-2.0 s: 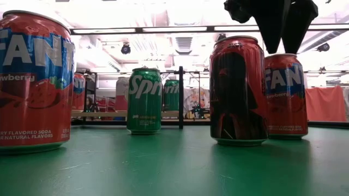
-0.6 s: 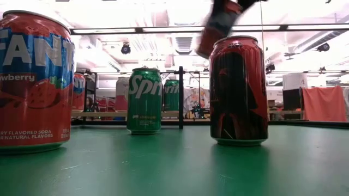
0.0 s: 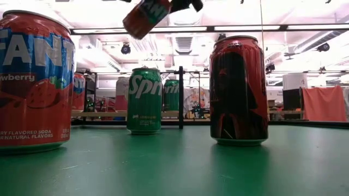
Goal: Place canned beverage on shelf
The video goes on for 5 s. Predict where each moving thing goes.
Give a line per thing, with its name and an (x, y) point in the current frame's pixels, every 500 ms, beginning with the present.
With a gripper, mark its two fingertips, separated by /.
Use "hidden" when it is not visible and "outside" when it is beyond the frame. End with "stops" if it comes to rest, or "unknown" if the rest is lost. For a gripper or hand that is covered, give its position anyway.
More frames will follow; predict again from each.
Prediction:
red strawberry Fanta can: (147, 16) (142, 21) (139, 23) (139, 23) (135, 16) (129, 7) (128, 2) (134, 1) (140, 1) (151, 5) (159, 14)
robot's left gripper: outside/(131, 2) (131, 13)/(133, 17) (134, 22)/(138, 28) (135, 24)/(140, 30) (137, 21)/(141, 23) (131, 3)/outside outside outside outside outside outside
robot's right gripper: (148, 1)/(161, 14) (144, 10)/(156, 22) (140, 6)/(151, 19) (139, 5)/(151, 19) outside/(153, 9) outside outside/(151, 2) outside/(139, 7) outside/(138, 5) (140, 4)/(149, 13) (156, 36)/(167, 36)

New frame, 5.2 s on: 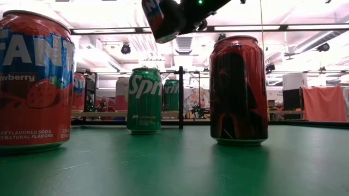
red strawberry Fanta can: (160, 17) (160, 17) (160, 17) (160, 17) (159, 17) (153, 20) (133, 30) (120, 47) (110, 66) (104, 81) (102, 90)
robot's left gripper: outside outside outside outside (155, 3)/outside (152, 1)/outside (133, 10)/(138, 12) (117, 40)/(123, 42) (108, 60)/(115, 62) (103, 71)/(110, 74) (102, 80)/(110, 82)
robot's right gripper: (156, 36)/(167, 36) (156, 36)/(166, 36) (156, 36)/(166, 36) (156, 36)/(166, 36) (155, 36)/(166, 36) (153, 35)/(167, 35) (160, 30)/(174, 30) (169, 33)/(182, 31) stops

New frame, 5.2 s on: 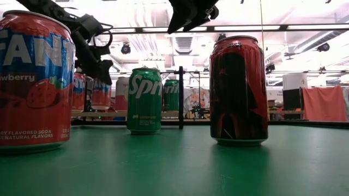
red strawberry Fanta can: (101, 94) (101, 94) (101, 95) (100, 95) (100, 95) (100, 95) (95, 95) (93, 95) (92, 95) stops
robot's left gripper: (102, 81)/(110, 83) (100, 83)/(108, 86) (100, 80)/(110, 83) (101, 66)/(108, 67) (102, 76)/(102, 76) (97, 79)/(97, 79) (87, 78)/(87, 78) (92, 77)/(92, 77) (88, 78)/(88, 78) (87, 75)/(87, 75) (98, 76)/(98, 76)

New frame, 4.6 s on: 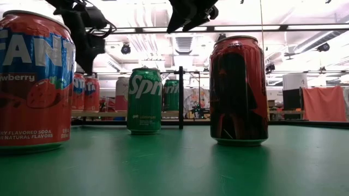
robot's left gripper: (92, 75)/(92, 75) (98, 77)/(98, 77) (97, 77)/(97, 77) (102, 77)/(102, 77) (97, 84)/(97, 84) (93, 83)/(93, 83) (92, 82)/(92, 82) (89, 72)/(89, 72) (92, 79)/(92, 79) (89, 79)/(89, 79) (90, 77)/(90, 77)

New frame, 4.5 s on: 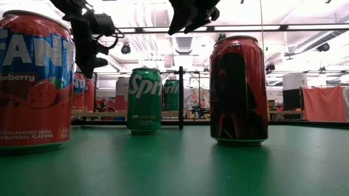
robot's left gripper: (89, 79)/(89, 79) (90, 77)/(90, 77) (86, 78)/(86, 78) (88, 78)/(88, 78) (83, 76)/(83, 76) (82, 77)/(82, 77) (92, 63)/(92, 63) (110, 19)/(110, 19) (112, 11)/(112, 11) (114, 13)/(114, 13) (115, 12)/(115, 12)
robot's right gripper: (170, 35)/(183, 34) (170, 35)/(183, 34) (170, 34)/(183, 34) (170, 35)/(183, 34) (170, 35)/(183, 34) (170, 34)/(183, 34) (170, 36)/(184, 35) (154, 28)/(165, 39) (146, 33)/(156, 45) (144, 59)/(154, 67) (143, 81)/(155, 84)

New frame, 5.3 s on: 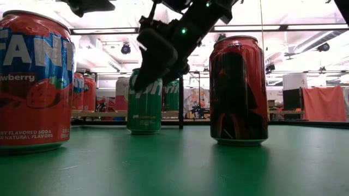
green Sprite can: (145, 101) (146, 95) (145, 81) (145, 67) (144, 68) (142, 74) (143, 78) (148, 81) (152, 84) (152, 84) (147, 81)
robot's left gripper: (115, 8)/(115, 8) (116, 6)/(116, 6) (109, 3)/(109, 3) (98, 1)/(98, 1) stops
robot's right gripper: (138, 90)/(151, 91) (139, 83)/(151, 86) (125, 34)/(139, 44) (137, 47)/(151, 55) (146, 65)/(158, 68) (144, 65)/(157, 68) (136, 69)/(149, 72) (146, 79)/(158, 79) (147, 80)/(159, 80) (148, 83)/(160, 82) (137, 70)/(150, 72)

